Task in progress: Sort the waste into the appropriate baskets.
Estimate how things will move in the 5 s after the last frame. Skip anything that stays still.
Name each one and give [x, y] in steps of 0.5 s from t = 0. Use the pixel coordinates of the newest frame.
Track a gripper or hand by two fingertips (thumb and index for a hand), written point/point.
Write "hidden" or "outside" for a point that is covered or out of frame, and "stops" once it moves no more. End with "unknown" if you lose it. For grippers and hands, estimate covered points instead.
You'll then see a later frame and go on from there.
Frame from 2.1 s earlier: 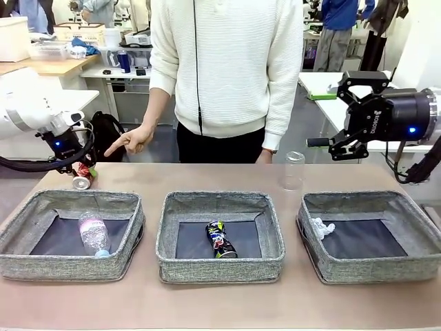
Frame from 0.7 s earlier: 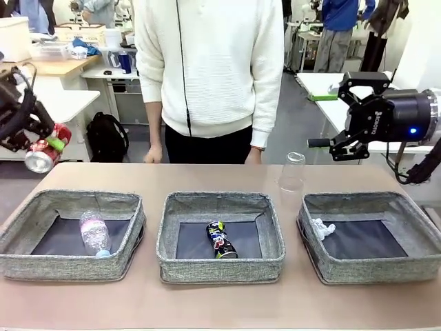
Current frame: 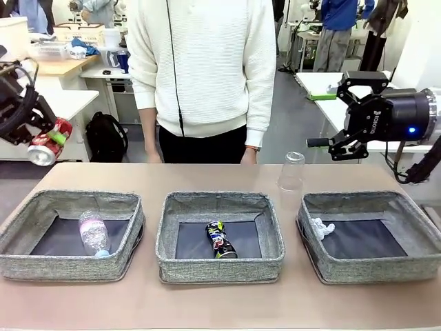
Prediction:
red crushed can: [50, 141] [111, 79] [173, 51] [200, 42] [197, 40] [196, 40] [196, 40] [196, 40] [197, 55] [197, 91] [196, 167]
hand on the left: [161, 170]/[156, 178] [161, 169]/[156, 178] [167, 169]/[162, 177] [178, 168]/[173, 176] [182, 168]/[176, 176] [190, 159]/[186, 167] [204, 143]/[202, 150] [215, 142]/[205, 156] [218, 141]/[201, 158] stops
hand on the right: [240, 168]/[244, 176] [243, 168]/[247, 176] [248, 168]/[252, 177] [258, 169]/[261, 177] [260, 169]/[263, 177] stops
robot's left gripper: [63, 141]/[49, 148] [135, 79]/[114, 85] [195, 50]/[173, 57] [215, 44]/[192, 52] [213, 43]/[190, 51] [213, 43]/[190, 51] [213, 43]/[190, 51] [213, 43]/[190, 51] [213, 43]/[190, 51] [212, 64]/[190, 69] [211, 179]/[190, 180]

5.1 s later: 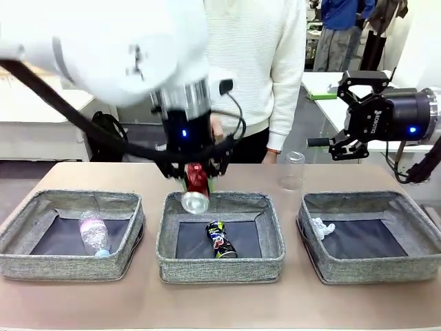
red crushed can: [196, 187] [197, 198] [182, 228] [187, 237] [196, 239] stops
black crushed can: [221, 241] [221, 241] [234, 241] [238, 241] stops
hand on the left: [220, 142]/[203, 159] [219, 144]/[203, 160] [219, 145]/[202, 161] outside outside [173, 165]/[167, 173] [169, 166]/[163, 174] [165, 167]/[159, 175] [177, 167]/[171, 176] [182, 168]/[177, 176] [183, 168]/[177, 176]
hand on the right: [261, 168]/[265, 177] [261, 168]/[265, 177] [261, 168]/[264, 177] [257, 168]/[260, 177] [251, 168]/[255, 176] [241, 168]/[246, 176] [243, 168]/[247, 176] [244, 168]/[248, 177] [254, 166]/[259, 174] [257, 149]/[269, 161] [255, 122]/[277, 140]
robot's left gripper: [212, 190]/[192, 191] [210, 202]/[191, 205] [219, 196]/[189, 201] [223, 192]/[184, 199] [226, 160]/[188, 171] [116, 98]/[119, 131] [65, 83]/[87, 124] [72, 81]/[92, 121] stops

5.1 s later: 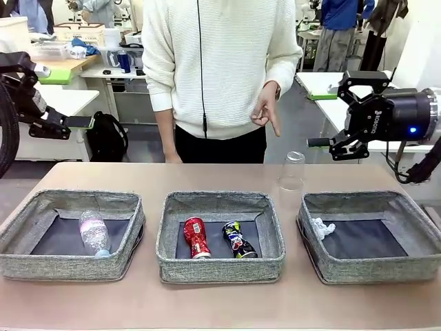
hand on the right: [254, 117]/[279, 136] [255, 108]/[283, 127] [255, 106]/[283, 126] [256, 106]/[282, 127] [257, 111]/[283, 131] [256, 112]/[281, 132] [256, 113]/[282, 133] stops
robot's right gripper: [306, 142]/[309, 97] [306, 142]/[309, 97] [308, 140]/[311, 98] [361, 174]/[381, 162] [433, 191]/outside [415, 175]/outside [392, 163]/[397, 186] [374, 140]/[380, 165] [333, 149]/[331, 167] [336, 152]/[333, 169] [318, 154]/[315, 167]

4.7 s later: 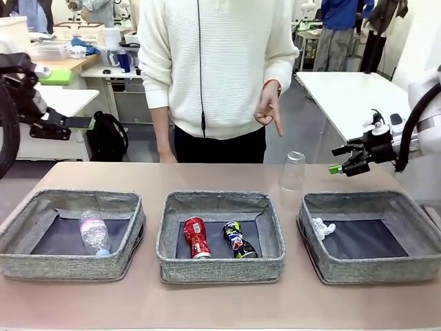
clear plastic cup: [292, 171] [291, 171] [290, 172] [289, 172] [287, 172] [285, 172] [285, 171] [291, 168] [307, 163] [322, 158] [338, 153]
hand on the left: [177, 166]/[172, 174] [177, 166]/[172, 174] [177, 166]/[172, 174] [177, 166]/[172, 174] [177, 166]/[172, 174] [177, 166]/[172, 174] [176, 166]/[170, 174] [172, 167]/[167, 175] [170, 167]/[165, 176] [169, 168]/[163, 176] [167, 169]/[162, 177]
hand on the right: [257, 116]/[282, 136] [257, 116]/[282, 136] [258, 116]/[282, 136] [257, 116]/[282, 137] [256, 116]/[280, 137] [255, 116]/[280, 137] [254, 116]/[278, 137] [252, 119]/[271, 138] [252, 131]/[267, 148] [252, 144]/[264, 158] [253, 157]/[260, 167]
robot's right gripper: [332, 154]/[329, 169] [308, 156]/[307, 169] [293, 171]/[294, 183] [290, 167]/[289, 177] [285, 165]/[286, 174] [282, 167]/[283, 172] [282, 168]/[283, 170] [289, 165]/[289, 166] [336, 144]/[336, 145] [355, 159]/[355, 162] [350, 155]/[349, 157]

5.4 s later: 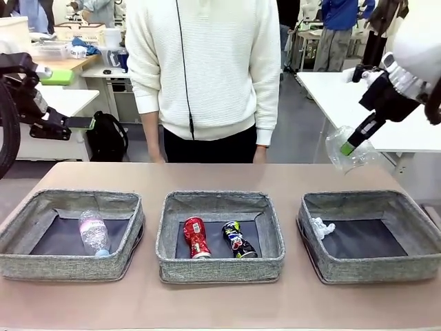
clear plastic cup: [350, 150] [350, 150] [348, 148] [312, 112] [271, 80] [238, 84] [205, 89] [201, 77] [207, 74] stops
hand on the left: [165, 169]/[161, 177] [174, 169]/[169, 177] [181, 168]/[176, 177] stops
hand on the right: [253, 167]/[258, 175] [259, 167]/[263, 176] stops
robot's right gripper: [347, 152]/[346, 154] [347, 152]/[346, 154] [343, 150]/[342, 151] [321, 114]/[318, 115] [257, 77]/[252, 77] [212, 80]/[206, 81] [204, 87]/[198, 87] [198, 80]/[192, 79] [208, 78]/[201, 77] stops

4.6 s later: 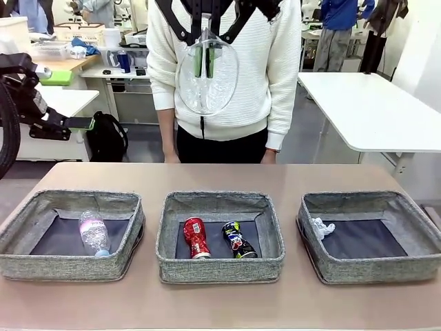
clear plastic cup: [207, 74] [207, 74] [207, 74] [207, 74] [207, 74] [205, 80] [176, 117] [86, 165] [57, 148] [51, 143] [96, 212]
hand on the left: [181, 168]/[175, 177] [180, 168]/[175, 176] [169, 164]/[157, 173] [150, 159]/[127, 169] [132, 153]/[98, 165] [131, 154]/[95, 166] [132, 154]/[96, 168] [132, 155]/[97, 170] [132, 159]/[98, 173] [131, 161]/[97, 176] [131, 165]/[99, 179]
robot's left gripper: [71, 81]/[91, 121] [71, 81]/[91, 121] [71, 81]/[91, 121] [71, 81]/[91, 121] [71, 81]/[91, 121] [71, 81]/[91, 121] [30, 140]/[37, 169] outside outside stops
robot's right gripper: [207, 78]/[200, 78] [207, 78]/[200, 78] [207, 78]/[200, 78] [207, 78]/[200, 78] [207, 78]/[200, 78] [207, 79]/[200, 79] [172, 120]/[167, 121] [91, 170]/[87, 172] [59, 144]/[55, 146] [54, 147]/[51, 149] [96, 210]/[95, 213]

